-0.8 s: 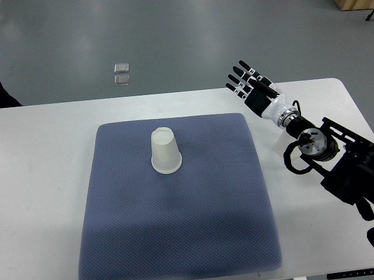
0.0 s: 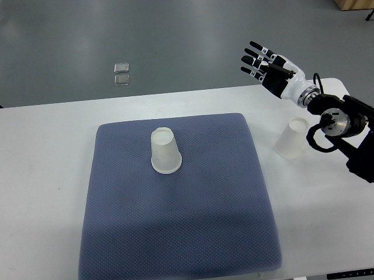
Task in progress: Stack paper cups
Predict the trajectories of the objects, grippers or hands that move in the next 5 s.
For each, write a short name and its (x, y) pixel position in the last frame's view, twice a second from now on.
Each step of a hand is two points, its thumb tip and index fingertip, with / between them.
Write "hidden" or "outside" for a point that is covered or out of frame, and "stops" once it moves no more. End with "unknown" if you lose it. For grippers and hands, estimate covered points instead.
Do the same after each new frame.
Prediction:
white paper cup: (292, 139) (292, 139) (292, 139) (292, 139) (292, 139) (292, 139) (292, 139) (292, 139) (292, 139) (294, 122) (300, 50)
black and white robot hand: (261, 64)/(251, 43) (277, 74)/(260, 41) (310, 35)/(275, 0) (311, 84)/(279, 55) (306, 121)/(279, 95) (306, 134)/(283, 108) (302, 141)/(281, 116) (298, 145)/(278, 119) (298, 144)/(282, 127) (299, 125)/(286, 112) (309, 52)/(289, 38)

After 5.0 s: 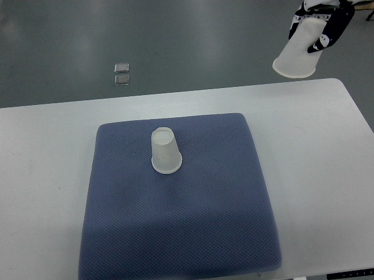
white paper cup: (300, 49) (242, 33) (206, 65) (169, 98) (150, 118) (159, 121) (164, 126) (164, 136) (165, 146) stops
black and white robot hand: (309, 51)/(289, 38) (253, 32)/(229, 18) (214, 65)/(191, 52) (175, 100)/(154, 86) (154, 121)/(135, 108) (164, 125)/(144, 109) (169, 114)/(151, 96) (168, 82)/(157, 62) (167, 51)/(162, 27) (190, 52)/(192, 35) (217, 62)/(226, 53)

